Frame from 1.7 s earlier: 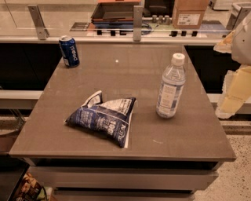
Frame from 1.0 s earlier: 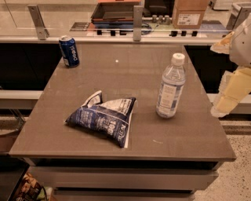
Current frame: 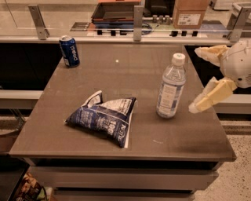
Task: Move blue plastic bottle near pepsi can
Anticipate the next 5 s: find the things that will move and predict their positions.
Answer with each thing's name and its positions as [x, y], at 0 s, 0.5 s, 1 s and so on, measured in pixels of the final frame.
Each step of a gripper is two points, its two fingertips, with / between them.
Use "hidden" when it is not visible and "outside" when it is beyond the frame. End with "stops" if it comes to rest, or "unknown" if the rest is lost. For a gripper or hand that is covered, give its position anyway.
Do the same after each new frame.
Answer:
clear plastic water bottle: [171, 88] [171, 88] [171, 88] [171, 88] [170, 87] [169, 87] [167, 87] [165, 81] [167, 63] [164, 47] [153, 34]
robot gripper with yellow fingers: [192, 109]/[196, 51] [183, 107]/[193, 56] [174, 106]/[185, 62] [165, 107]/[176, 67] [158, 103]/[168, 71] [153, 98]/[162, 73] [153, 94]/[160, 76] [152, 88]/[160, 71] [154, 70]/[161, 54] [151, 54]/[159, 39] [140, 39]/[148, 27]

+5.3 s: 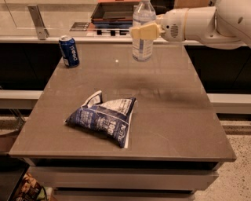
clear plastic water bottle: [144, 28] [131, 25] [118, 23] [107, 27] [99, 33] [98, 37] [95, 40] [93, 42] [90, 43] [89, 44] [88, 44]
robot gripper with yellow fingers: [131, 31]/[140, 20] [119, 27]/[127, 18] [106, 24]/[114, 17] [94, 29]/[103, 21] [87, 37]/[96, 27] [86, 41]/[95, 32] [83, 43]/[92, 34] [81, 44]/[89, 35] [78, 46]/[87, 37] [77, 46]/[86, 37] [76, 47]/[86, 37]

